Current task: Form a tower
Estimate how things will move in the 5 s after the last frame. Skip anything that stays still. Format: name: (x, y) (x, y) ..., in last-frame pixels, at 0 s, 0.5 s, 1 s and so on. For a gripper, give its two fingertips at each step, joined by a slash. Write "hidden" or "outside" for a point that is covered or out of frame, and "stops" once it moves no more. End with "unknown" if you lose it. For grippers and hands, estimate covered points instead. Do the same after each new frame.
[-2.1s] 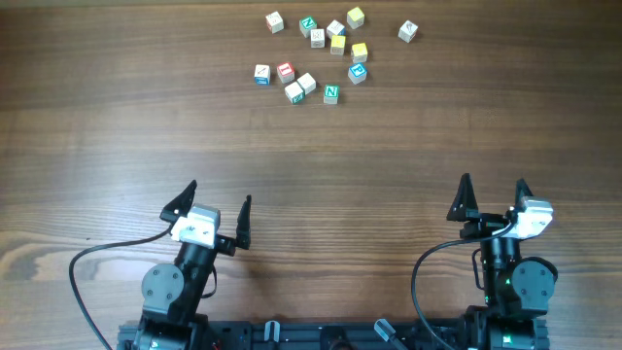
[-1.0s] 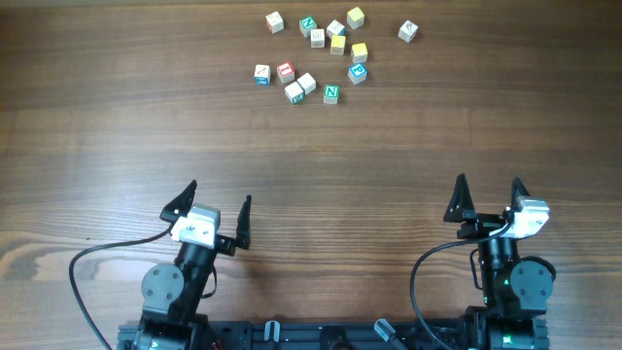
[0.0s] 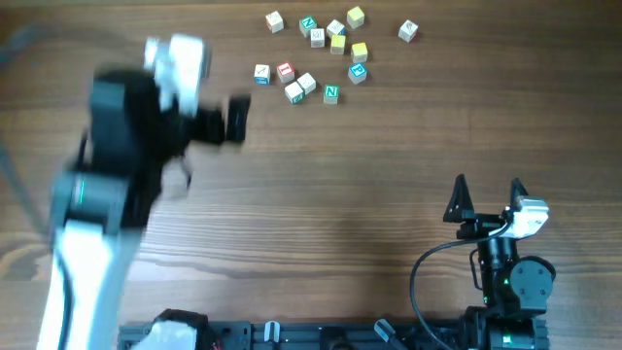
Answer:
blue letter block: (262, 74) (262, 74) hidden hidden hidden (304, 194) (315, 191) (330, 181) (341, 174) (340, 173) (344, 168)
robot's left gripper: (189, 80)/(249, 92) (247, 44)/(288, 50) (237, 69)/(274, 72) (257, 66)/(265, 67) (301, 131)/(311, 135) (305, 192)/(327, 200) (303, 181)/(338, 196) (320, 185)/(329, 186) (341, 163)/(364, 165) (337, 167)/(348, 172) (342, 155)/(366, 155)

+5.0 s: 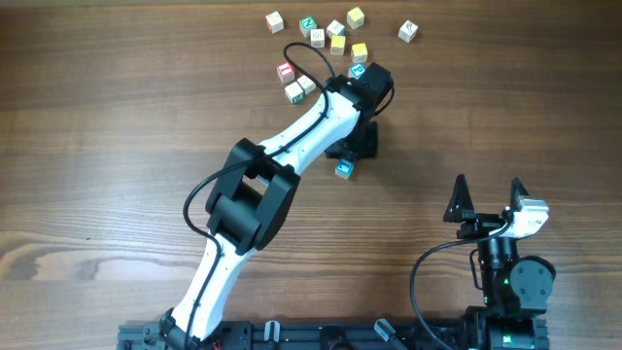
red letter block: (286, 72) (286, 72) (286, 72) (281, 69) (294, 103) (328, 164) (331, 168) hidden hidden hidden hidden
robot's left gripper: (342, 155)/(366, 155) (304, 39)/(348, 49) (251, 56)/(290, 46) (279, 73)/(290, 68) (290, 89)/(298, 91) (339, 165)/(345, 170) (342, 147)/(348, 152) (353, 149)/(358, 155) (353, 148)/(360, 156) (352, 146)/(362, 159) (340, 101)/(368, 135)

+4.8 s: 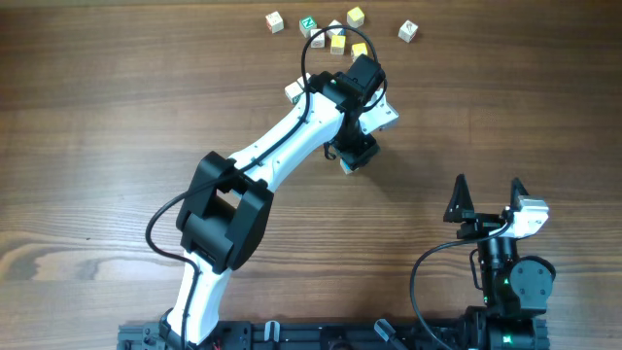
green letter block: hidden hidden (331, 94) hidden hidden hidden (335, 146) hidden hidden hidden hidden
robot's left gripper: (349, 142)/(365, 162) outside/(357, 27) (315, 66)/(348, 78) (325, 83)/(361, 95) (326, 93)/(352, 97) (323, 69)/(332, 72) (343, 148)/(349, 155) (357, 142)/(362, 149) (355, 145)/(360, 151) (353, 147)/(359, 153) (349, 142)/(359, 152)
robot's right gripper: (460, 176)/(511, 178) (460, 176)/(511, 178) (460, 176)/(511, 178) (460, 176)/(511, 178) (460, 176)/(511, 178) (460, 176)/(511, 178) (457, 173)/(474, 183) (436, 185)/(453, 208) (433, 191)/(450, 216) stops

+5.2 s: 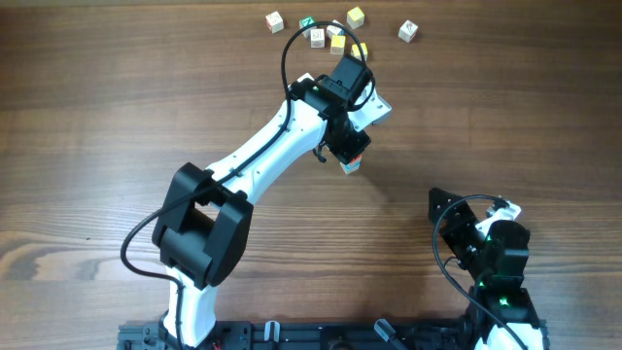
red letter block: (351, 157) (351, 157) (351, 157) hidden hidden hidden (294, 112) (294, 112) (296, 106) (303, 90) hidden
robot's left gripper: (350, 143)/(358, 151) (350, 143)/(356, 149) (350, 142)/(355, 148) (350, 146)/(356, 153) (352, 138)/(358, 145) (351, 133)/(362, 146) (324, 110)/(345, 130) (164, 49)/(210, 41) (95, 73)/(133, 45) (94, 75)/(133, 46) (98, 82)/(136, 53)
robot's right gripper: (433, 191)/(450, 216) (433, 191)/(450, 216) (433, 191)/(450, 217) (431, 194)/(448, 221) (431, 194)/(448, 221) (431, 194)/(448, 221) (423, 194)/(443, 216) (383, 154)/(427, 162) (282, 117)/(320, 106) (290, 114)/(299, 110) (333, 131)/(345, 127)

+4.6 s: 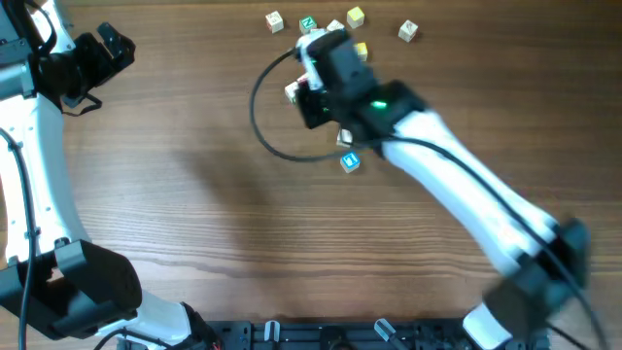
red letter block: (305, 86) hidden hidden hidden hidden hidden (352, 157) stops
green letter block: (345, 137) hidden hidden (345, 137) (345, 137) (345, 137) hidden (345, 137) (345, 137) hidden (350, 117)
robot's right gripper: (306, 97)/(317, 92) (337, 138)/(349, 133) (339, 160)/(350, 155) (349, 152)/(360, 149) (348, 162)/(361, 157) (347, 161)/(357, 156) (334, 170)/(370, 149) (323, 138)/(361, 135) (334, 134)/(353, 136) (326, 117)/(338, 116) (348, 113)/(357, 115)

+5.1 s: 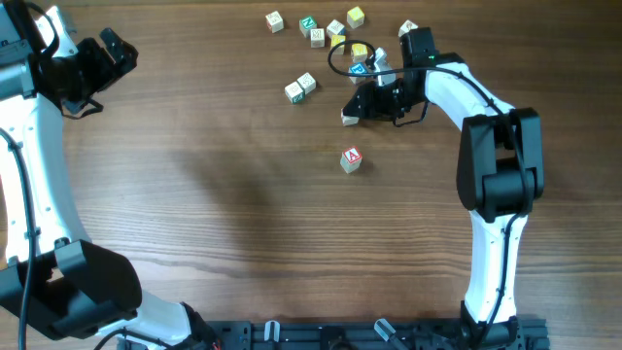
green letter block: (350, 117) (342, 115) (334, 114) (333, 113) (346, 93) (414, 86) (433, 122) (403, 138) (362, 151) (356, 150) (350, 146)
robot's right gripper: (346, 112)/(358, 115) (357, 107)/(386, 133) (347, 105)/(368, 138) (334, 90)/(346, 124) (339, 100)/(345, 109) (423, 47)/(435, 48) (420, 93)/(432, 94) (410, 144)/(421, 142) (342, 158)/(351, 151) (349, 149)/(360, 143) (346, 150)/(358, 143)

